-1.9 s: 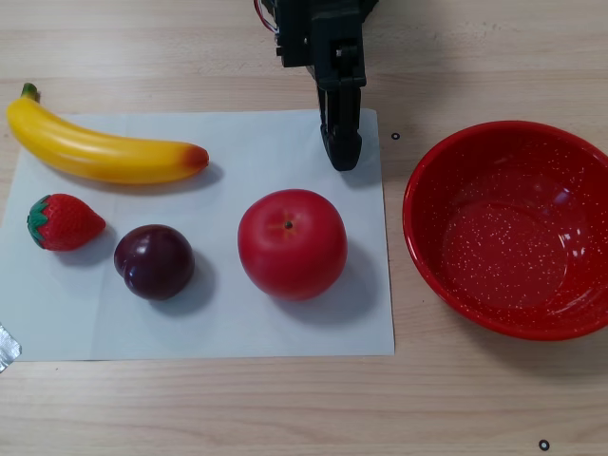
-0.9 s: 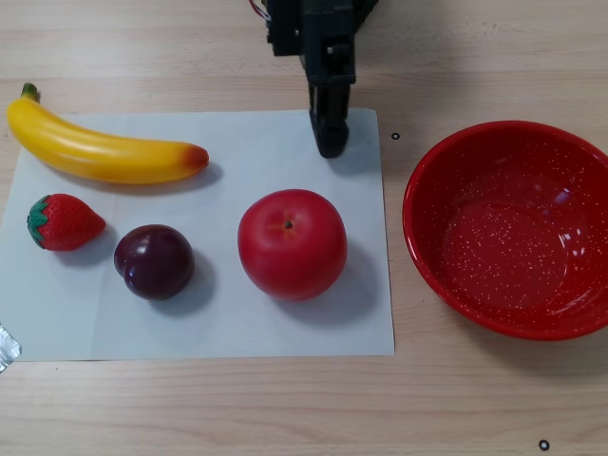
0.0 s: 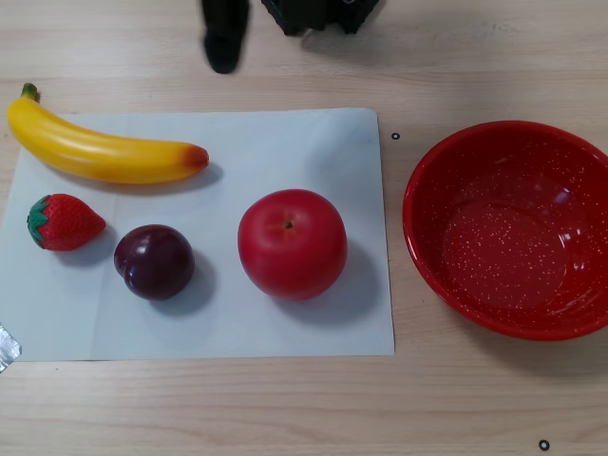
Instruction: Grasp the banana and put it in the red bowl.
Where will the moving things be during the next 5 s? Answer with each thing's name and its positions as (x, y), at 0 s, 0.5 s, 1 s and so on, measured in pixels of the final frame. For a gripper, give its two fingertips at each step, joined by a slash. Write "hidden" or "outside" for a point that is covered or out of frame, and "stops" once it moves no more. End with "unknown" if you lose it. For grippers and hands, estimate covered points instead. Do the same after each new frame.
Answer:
yellow banana: (101, 150) (101, 150) (101, 150) (101, 150) (101, 150) (101, 150) (101, 149) (94, 135) (68, 80) (98, 109) (269, 124)
black robot gripper: (222, 71)/(224, 66) (118, 53)/(125, 45) (88, 81)/(108, 55) (75, 136)/(114, 76) (62, 172)/(112, 97) (64, 191)/(113, 119) (77, 193)/(114, 131) (77, 178)/(105, 122) (45, 125)/(77, 65) (91, 161)/(116, 95) (308, 167)/(285, 105)

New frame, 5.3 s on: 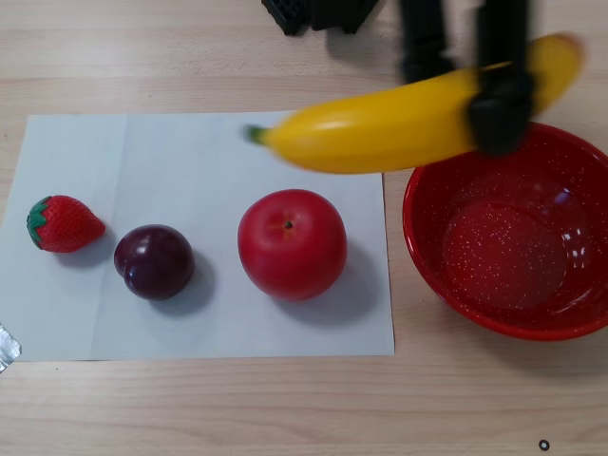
yellow banana: (423, 120) (501, 128) (518, 186) (524, 217) (539, 217) (540, 203) stops
black robot gripper: (500, 150)/(432, 93) (577, 147)/(510, 101) (588, 204)/(525, 158) (576, 220)/(501, 174) (548, 170)/(504, 143) (484, 101)/(468, 92) (412, 75)/(403, 68) (355, 121)/(349, 113) (351, 186)/(347, 179) (346, 188)/(342, 180) (342, 170)/(338, 164)

